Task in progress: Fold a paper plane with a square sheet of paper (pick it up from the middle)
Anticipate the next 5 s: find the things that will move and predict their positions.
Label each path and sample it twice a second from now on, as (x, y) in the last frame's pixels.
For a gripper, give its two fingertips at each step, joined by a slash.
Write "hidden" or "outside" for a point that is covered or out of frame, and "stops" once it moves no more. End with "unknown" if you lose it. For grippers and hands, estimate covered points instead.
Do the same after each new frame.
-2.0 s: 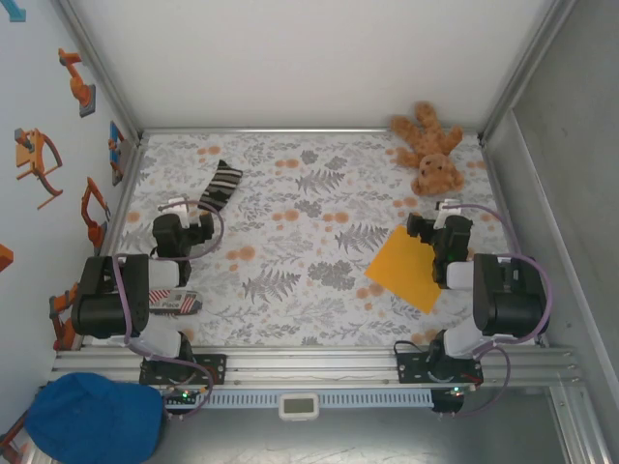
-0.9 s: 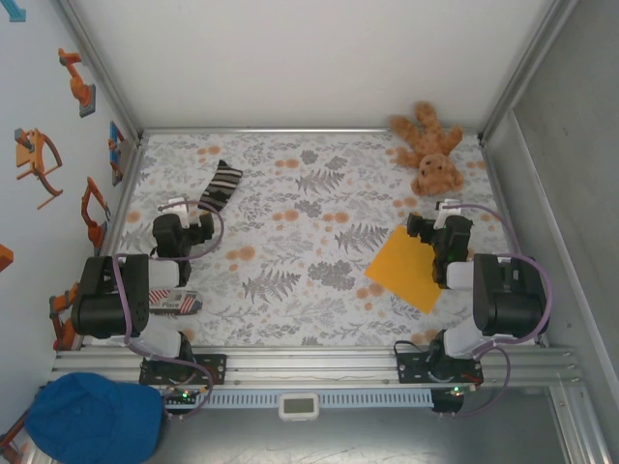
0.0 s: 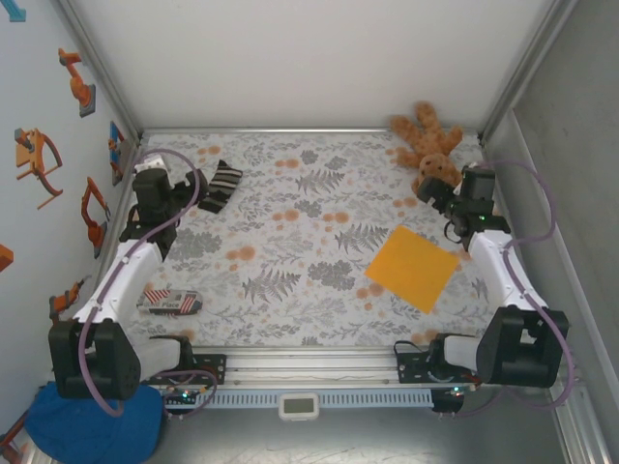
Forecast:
orange paper sheet: (413, 268) (413, 268) (410, 266) (362, 244) (324, 242) (324, 242) (324, 242) (324, 242) (319, 237) (313, 229) (312, 230)
robot's left gripper: (163, 187)/(196, 176) (199, 203)/(226, 191) (211, 201)/(235, 189) (224, 207)/(247, 195) (244, 211)/(267, 199) (292, 225)/(318, 216) (297, 231)/(321, 223) (297, 231)/(321, 223) (296, 231)/(320, 220) (296, 230)/(316, 219) (296, 229)/(308, 223)
robot's right gripper: (426, 187)/(455, 204) (416, 240)/(436, 266) (409, 239)/(427, 264) (349, 216)/(371, 236) (311, 211)/(334, 226) (343, 225)/(362, 236) (344, 235)/(357, 242) (343, 235)/(356, 242) (335, 231)/(347, 237) (321, 225)/(331, 231) (320, 225)/(330, 231)

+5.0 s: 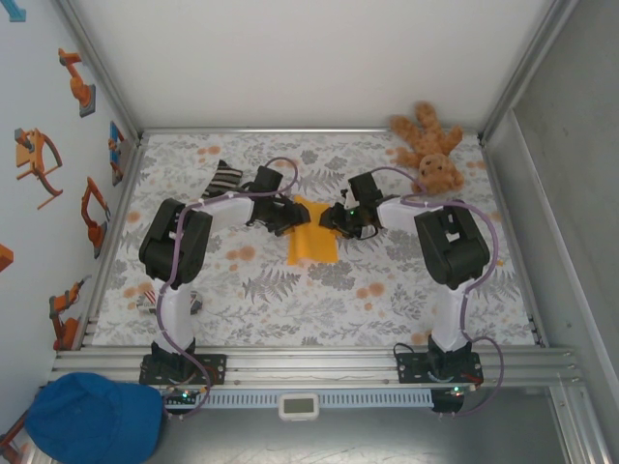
orange paper sheet: (312, 230) (304, 210) (295, 189) (303, 181) (302, 190) (305, 196) (334, 192) (326, 207) (318, 221) (313, 229) (313, 230)
robot's left gripper: (296, 229)/(309, 223) (293, 220)/(297, 218) (291, 181)/(294, 179) (297, 172)/(298, 170) (292, 184)/(293, 181) (285, 195)/(293, 186) (260, 212)/(281, 198) (261, 220)/(280, 204) (286, 231)/(306, 217) (295, 231)/(308, 222) (296, 232)/(308, 224)
robot's right gripper: (320, 225)/(329, 231) (334, 209)/(342, 216) (320, 181)/(327, 193) (310, 174)/(317, 188) (311, 180)/(317, 187) (318, 189)/(318, 189) (333, 185)/(333, 185) (312, 208)/(312, 208) (318, 216)/(318, 216) (318, 220)/(318, 220) (317, 222)/(317, 222)

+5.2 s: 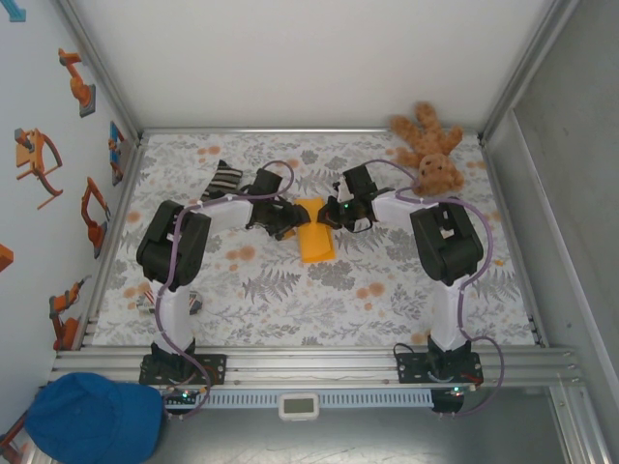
robot's right gripper: (317, 221)/(317, 221) (318, 221)/(318, 221) (336, 206)/(345, 212) (339, 204)/(348, 209) (339, 205)/(348, 209) (339, 207)/(348, 212) (338, 208)/(347, 213) (335, 212)/(342, 215) (329, 215)/(335, 218) (322, 221)/(325, 222) (322, 225)/(323, 226)

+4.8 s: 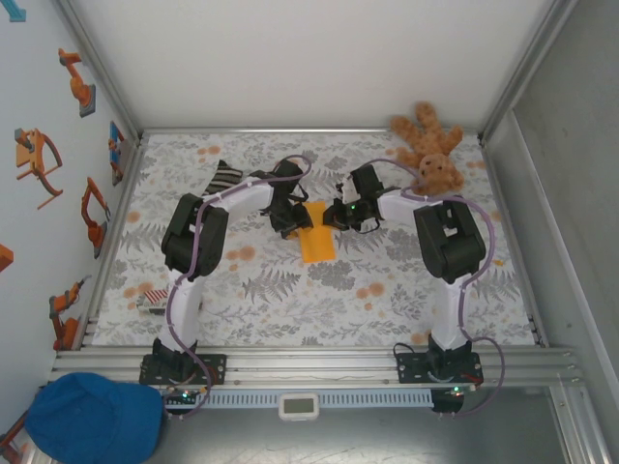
robot's left gripper: (297, 239)/(308, 234) (297, 238)/(308, 234) (297, 235)/(310, 230) (293, 214)/(302, 210) (320, 227)/(321, 227) (313, 234)/(313, 234) (289, 231)/(289, 231) (312, 220)/(312, 220) (294, 218)/(294, 218) (309, 207)/(309, 207) (299, 208)/(299, 208)

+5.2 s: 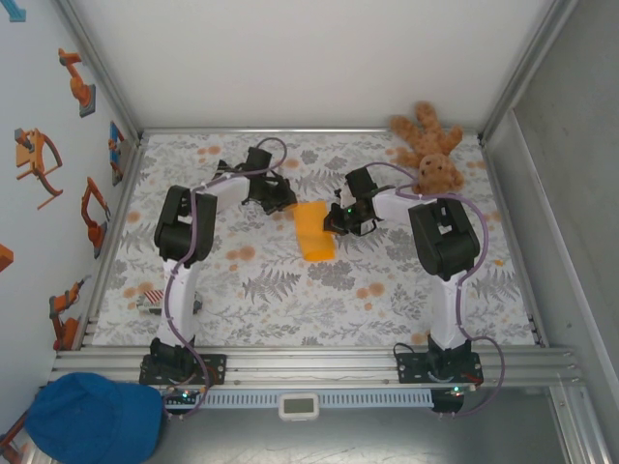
robot's left gripper: (296, 204)/(296, 204) (301, 205)/(301, 205) (314, 233)/(314, 233) (288, 243)/(288, 243) (316, 236)/(316, 236) (300, 251)/(300, 251) (309, 229)/(309, 229) (315, 252)/(315, 252) (293, 265)/(293, 265) (309, 226)/(309, 226) (302, 223)/(302, 223)

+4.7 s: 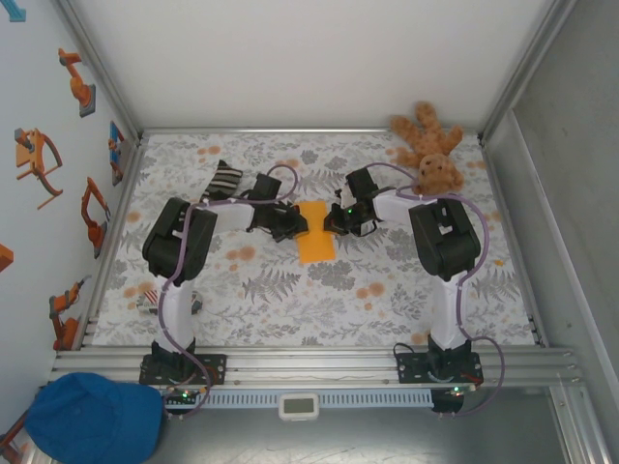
robot's left gripper: (309, 232)/(309, 232) (297, 212)/(297, 212) (290, 205)/(290, 205) (315, 214)/(317, 212) (311, 217)/(313, 215) stops
robot's right gripper: (326, 233)/(327, 233) (327, 233)/(327, 233) (333, 223)/(335, 224) (340, 220)/(355, 229) (342, 224)/(355, 233) (336, 237)/(348, 245) (333, 242)/(342, 249) (331, 245)/(340, 251) (332, 245)/(340, 250) (332, 245)/(336, 249) (336, 246)/(336, 246)

